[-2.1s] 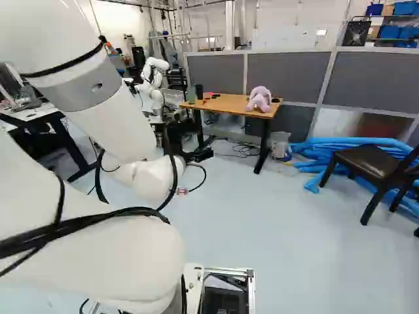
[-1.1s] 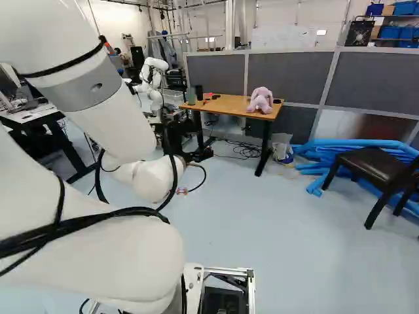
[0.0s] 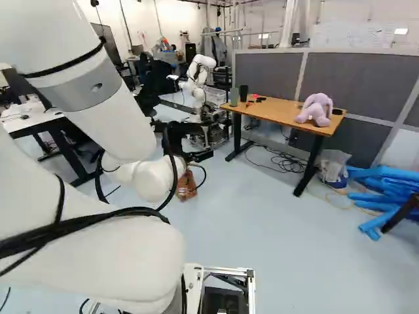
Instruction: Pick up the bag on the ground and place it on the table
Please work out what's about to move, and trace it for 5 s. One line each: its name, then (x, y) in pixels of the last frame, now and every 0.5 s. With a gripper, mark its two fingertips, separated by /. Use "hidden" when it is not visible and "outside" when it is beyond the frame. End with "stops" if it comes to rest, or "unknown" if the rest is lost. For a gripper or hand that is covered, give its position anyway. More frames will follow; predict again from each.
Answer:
brown paper bag: (185, 183) (201, 183) (209, 185) (213, 188) (213, 194) (212, 200) (211, 206) stops
black robot gripper: (167, 151)/(212, 152) (167, 151)/(212, 152) (167, 151)/(212, 152) (167, 151)/(212, 152) (167, 151)/(212, 152) (167, 151)/(212, 152) (167, 151)/(212, 152) (170, 148)/(213, 150) (174, 145)/(214, 147) (179, 145)/(216, 146) (183, 147)/(217, 148)

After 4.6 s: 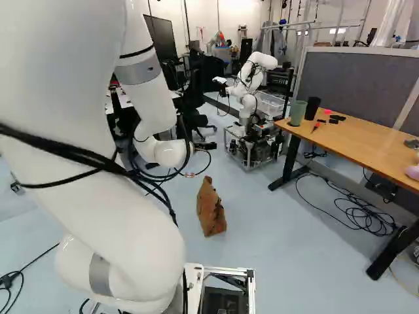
black robot gripper: (180, 145)/(216, 146) (183, 148)/(217, 149) (187, 151)/(218, 152) (191, 155)/(220, 156) (194, 158)/(221, 159) (197, 161)/(222, 163) (198, 165)/(222, 166) (199, 170)/(221, 171) (198, 176)/(221, 177) (198, 183)/(220, 184) (198, 189)/(219, 187)

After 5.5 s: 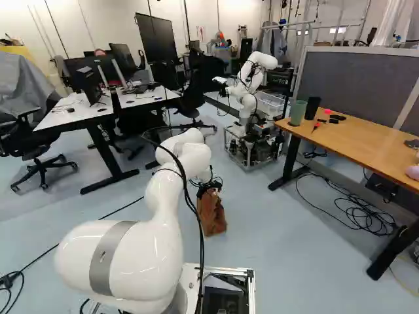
brown paper bag: (211, 210) (211, 211) (211, 212) (212, 212) (212, 212) (212, 211) (211, 208) (210, 206) (209, 204) (207, 203) (206, 200)
black robot gripper: (199, 195)/(219, 190) (200, 198)/(220, 193) (206, 198)/(212, 196) (208, 198)/(211, 197) (208, 198)/(211, 197) (208, 196)/(210, 195) (207, 193)/(209, 193) (206, 191)/(209, 190) (205, 189)/(207, 188) (203, 186)/(206, 186) (203, 183)/(205, 183)

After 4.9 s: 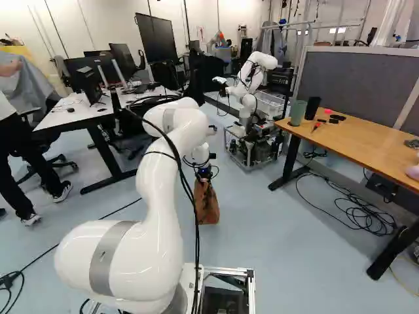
brown paper bag: (206, 201) (205, 198) (203, 194) (203, 190) (202, 185) (202, 179) (202, 173) (201, 165) (198, 159) (199, 154) (198, 150)
black robot gripper: (203, 184)/(206, 183) (202, 181)/(204, 180) (200, 177)/(203, 176) (199, 173)/(202, 172) (199, 168)/(202, 167) (200, 162)/(202, 161) (199, 155)/(202, 154) (198, 148)/(201, 147) (197, 141)/(200, 140) (197, 135)/(200, 134) (197, 131)/(199, 130)

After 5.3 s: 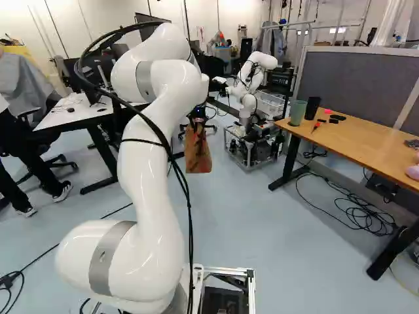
brown paper bag: (197, 148) (195, 144) (196, 141) (199, 137) (201, 133) (202, 127) (200, 120) (199, 113) (198, 108) (197, 103) (195, 97)
black robot gripper: (196, 128)/(199, 128) (195, 123)/(198, 123) (195, 119)/(198, 118) (197, 113)/(199, 113) (198, 108)/(201, 108) (199, 102)/(202, 101) (199, 93)/(202, 93) (198, 86)/(201, 85) (196, 78)/(199, 78) (195, 71)/(197, 70) (193, 64)/(195, 63)

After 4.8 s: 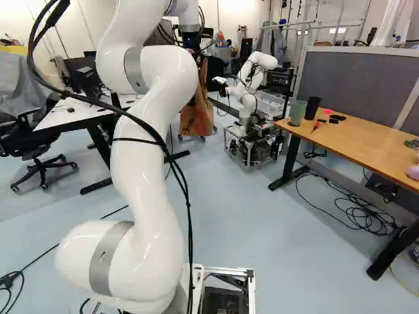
brown paper bag: (196, 99) (194, 94) (192, 88) stops
black robot gripper: (194, 67)/(196, 66) (191, 60)/(194, 59) (189, 52)/(192, 52) (188, 51)/(191, 50) stops

